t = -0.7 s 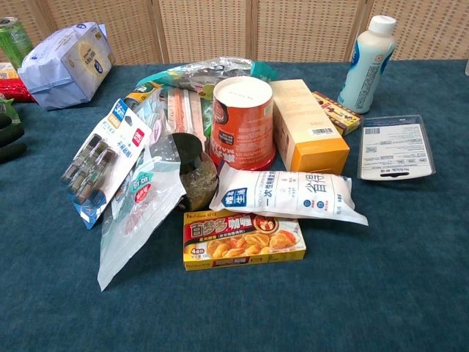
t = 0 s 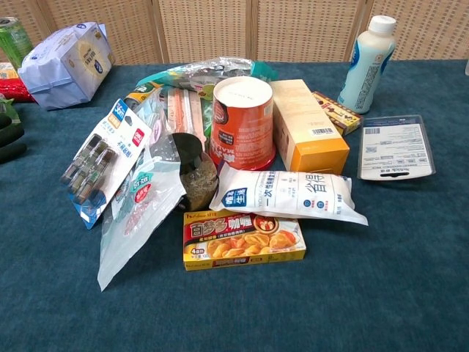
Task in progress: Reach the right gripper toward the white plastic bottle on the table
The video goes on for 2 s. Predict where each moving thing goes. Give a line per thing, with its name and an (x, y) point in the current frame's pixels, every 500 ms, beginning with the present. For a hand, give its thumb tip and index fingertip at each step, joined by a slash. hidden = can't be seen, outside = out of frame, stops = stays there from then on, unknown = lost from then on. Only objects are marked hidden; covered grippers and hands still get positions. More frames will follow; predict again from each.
right robot hand: outside outside (423, 67)/(440, 29) (371, 61)/(392, 29) (357, 59)/(380, 30)

